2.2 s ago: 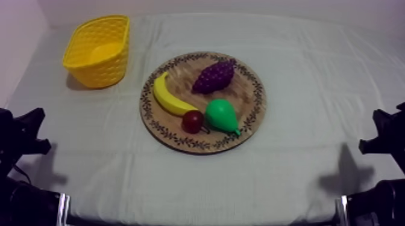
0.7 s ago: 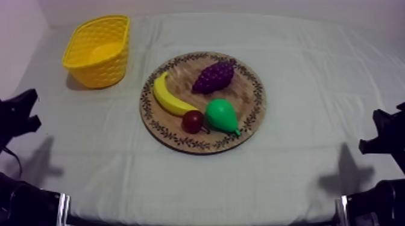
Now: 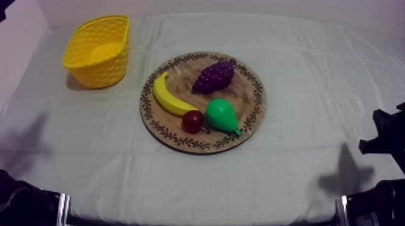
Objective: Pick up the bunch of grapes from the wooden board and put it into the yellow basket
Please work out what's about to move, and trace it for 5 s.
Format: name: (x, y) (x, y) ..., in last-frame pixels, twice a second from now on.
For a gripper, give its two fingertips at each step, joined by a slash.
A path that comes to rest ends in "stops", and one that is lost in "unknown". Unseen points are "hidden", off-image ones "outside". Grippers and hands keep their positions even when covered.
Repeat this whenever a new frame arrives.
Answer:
robot's left gripper: outside outside outside outside outside outside outside/(183, 2) outside/(189, 26) (173, 15)/(198, 45) (190, 38)/(213, 68) (198, 51)/(218, 78)

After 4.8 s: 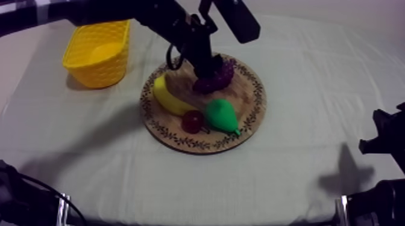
purple bunch of grapes: (215, 77) (215, 77) (215, 77) (215, 77) (215, 77) (216, 77) (214, 74) (204, 70) (179, 69) (136, 66) (97, 52)
robot's left gripper: (198, 46)/(220, 74) (200, 57)/(219, 83) (203, 62)/(222, 86) (204, 68)/(222, 90) (203, 71)/(221, 92) (204, 73)/(219, 90) (203, 72)/(219, 89) (189, 69)/(207, 85) (173, 68)/(194, 86) (129, 67)/(151, 81) (79, 60)/(103, 66)

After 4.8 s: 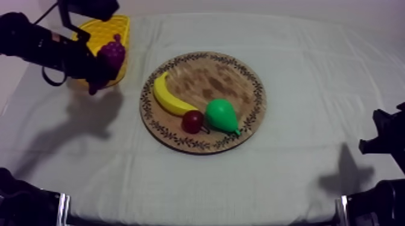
purple bunch of grapes: (107, 64) (82, 34) (77, 19) (92, 21) (101, 31) (105, 44) (107, 52) (108, 56) stops
robot's left gripper: (94, 68)/(117, 78) (70, 42)/(94, 42) (66, 27)/(90, 23) (85, 27)/(107, 23) (93, 38)/(115, 34) (96, 45)/(117, 41) (88, 47)/(114, 42) (69, 48)/(89, 44) (57, 60)/(71, 58) (45, 86)/(55, 84) (41, 109)/(47, 108)

